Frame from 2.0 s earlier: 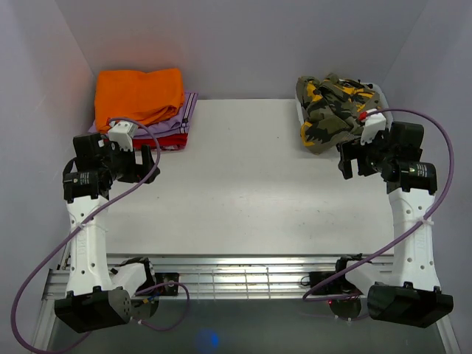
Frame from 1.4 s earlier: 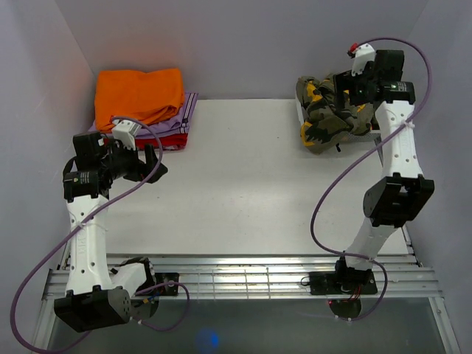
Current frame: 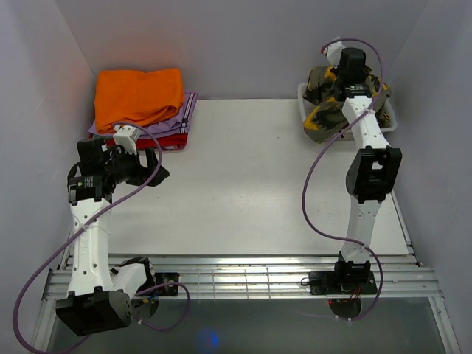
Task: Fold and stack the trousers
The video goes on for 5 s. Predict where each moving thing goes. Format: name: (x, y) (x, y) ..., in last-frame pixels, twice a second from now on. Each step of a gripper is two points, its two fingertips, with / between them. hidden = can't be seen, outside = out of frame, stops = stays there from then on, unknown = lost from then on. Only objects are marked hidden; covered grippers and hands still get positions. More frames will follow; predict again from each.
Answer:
camouflage trousers: (344, 103) (371, 56) (350, 117) (310, 139) (270, 161) (242, 176) (243, 180) (240, 181) (235, 182) (234, 181) (237, 186)
robot's left gripper: (147, 169)/(168, 172) (137, 163)/(160, 164) (138, 157)/(162, 159) (149, 159)/(169, 167) (170, 170)/(187, 179) (176, 188)/(176, 188) (159, 174)/(159, 174) (164, 181)/(164, 181) (162, 183)/(162, 183) (139, 172)/(139, 172) (112, 171)/(112, 171)
robot's right gripper: (361, 73)/(361, 73) outside (361, 38)/(361, 38) (238, 157)/(250, 143) (296, 167)/(311, 154) (312, 187)/(313, 186) (295, 173)/(306, 163) (256, 204)/(261, 186) (253, 183)/(253, 183) (322, 143)/(322, 143) (399, 189)/(399, 189)

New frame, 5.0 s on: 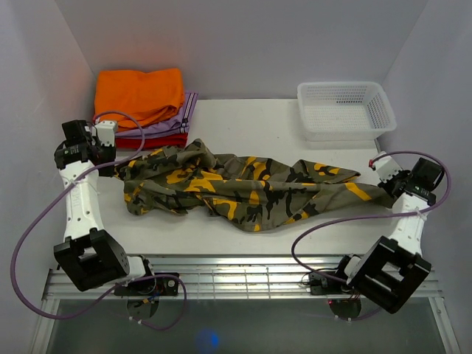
camouflage trousers: (237, 187) (242, 185) (242, 185) (244, 185) (247, 184) (244, 181) (240, 177) (237, 177) (237, 177) (237, 175) (242, 160)
robot's left gripper: (112, 172)/(112, 172) (110, 143)/(127, 146) (140, 205)/(154, 219) (163, 202)/(174, 217) (169, 192)/(170, 193) (143, 142)/(145, 145) (135, 151)/(149, 157) (118, 188)/(132, 186) (129, 182)/(138, 180) (142, 186)/(142, 186) (93, 143)/(93, 143)
robot's right gripper: (400, 191)/(400, 191) (404, 186)/(404, 186) (388, 184)/(388, 184) (386, 183)/(386, 183) (392, 173)/(392, 173) (394, 170)/(394, 170) (392, 176)/(392, 176) (396, 171)/(396, 171) (396, 170)/(396, 170) (397, 169)/(397, 169) (409, 152)/(409, 152)

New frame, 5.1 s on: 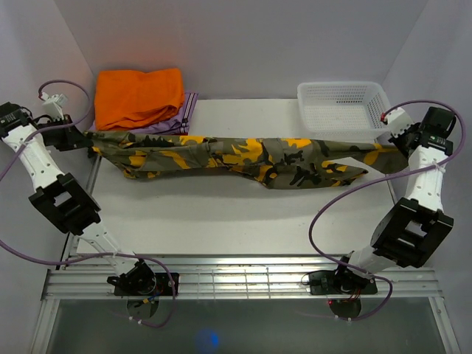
camouflage trousers: (243, 158) (232, 183) (219, 204) (219, 204) (219, 204) (220, 203) (224, 198) (220, 195) (225, 200) (224, 201) (221, 204)
robot's left gripper: (92, 143)/(92, 143) (92, 176)/(92, 176) (73, 215)/(92, 218) (98, 187)/(115, 193) (112, 190)/(127, 194) (114, 191)/(129, 193) (111, 190)/(126, 188) (95, 196)/(110, 191) (109, 225)/(122, 220) (113, 223)/(113, 223) (91, 216)/(102, 215)
robot's right gripper: (411, 151)/(411, 151) (410, 188)/(410, 188) (408, 215)/(425, 193) (372, 215)/(380, 199) (381, 195)/(388, 180) (374, 215)/(375, 203) (369, 150)/(369, 150) (401, 221)/(401, 221) (424, 236)/(424, 236) (417, 234)/(431, 221) (376, 229)/(380, 219)

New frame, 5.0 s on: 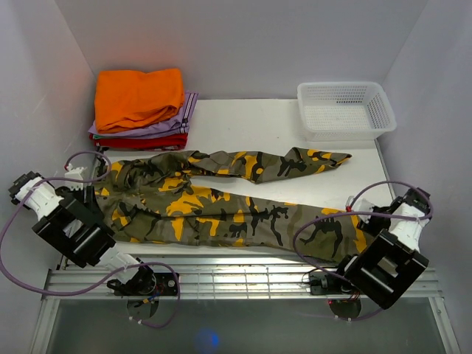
camouflage trousers: (221, 204) (226, 205) (232, 204) (232, 205) (232, 204) (234, 207) stops
robot's left gripper: (91, 216)/(104, 216) (99, 190)/(116, 199) (120, 171)/(133, 173) (122, 173)/(135, 171) (126, 189)/(131, 188) (118, 204)/(118, 204) (104, 204)/(104, 204) (106, 203)/(106, 203) (110, 199)/(115, 199) (102, 179)/(110, 180) (104, 164)/(113, 168)
robot's right gripper: (372, 234)/(376, 224) (375, 208)/(383, 197) (345, 180)/(355, 165) (316, 164)/(325, 150) (316, 172)/(316, 172) (335, 157)/(335, 157) (323, 161)/(327, 158) (356, 170)/(372, 154) (325, 189)/(328, 168) (311, 148)/(311, 148) (284, 186)/(284, 186)

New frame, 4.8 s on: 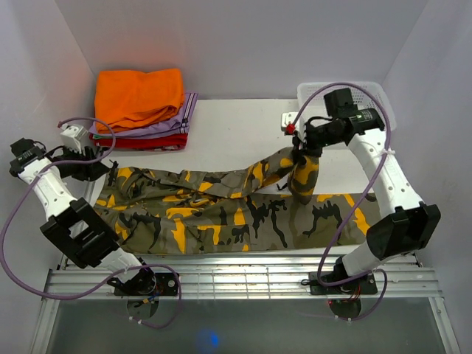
robot's left gripper: (100, 165)/(109, 168) (109, 169)/(119, 173) (111, 174)/(120, 177) (112, 176)/(121, 179) (111, 180)/(121, 182) (113, 199)/(115, 199) (109, 212)/(109, 212) (106, 204)/(108, 204) (135, 165)/(144, 172) (177, 179)/(181, 188) (187, 188)/(187, 191)
robot's right gripper: (291, 153)/(291, 153) (304, 165)/(305, 164) (316, 153)/(330, 136) (292, 213)/(297, 201) (288, 200)/(298, 186) (290, 195)/(290, 195) (360, 162)/(360, 162) (391, 180)/(412, 173) (345, 210)/(351, 189) (331, 216)/(329, 199) (332, 206)/(332, 206)

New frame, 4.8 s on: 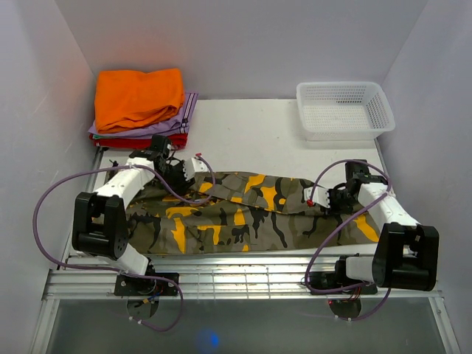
camouflage trousers: (235, 212) (235, 211) (235, 211) (235, 211) (235, 211) (235, 210) (235, 207) (235, 202) (235, 200) (233, 200) (229, 200)
robot's left gripper: (184, 187)/(185, 194) (187, 188)/(187, 188) (185, 179)/(189, 193) (188, 182)/(191, 195) (193, 180)/(195, 192) (196, 185)/(197, 188) (198, 179)/(198, 179) (192, 138)/(200, 145) (146, 160)/(159, 166) (141, 198)/(151, 200) (129, 200)/(139, 201)
robot's right gripper: (332, 211)/(332, 208) (336, 197)/(336, 197) (325, 211)/(325, 196) (317, 216)/(317, 211) (317, 199)/(317, 199) (322, 188)/(322, 188) (328, 173)/(328, 173) (324, 154)/(329, 148) (345, 145)/(356, 133) (365, 180)/(370, 175) (378, 175)/(386, 170)

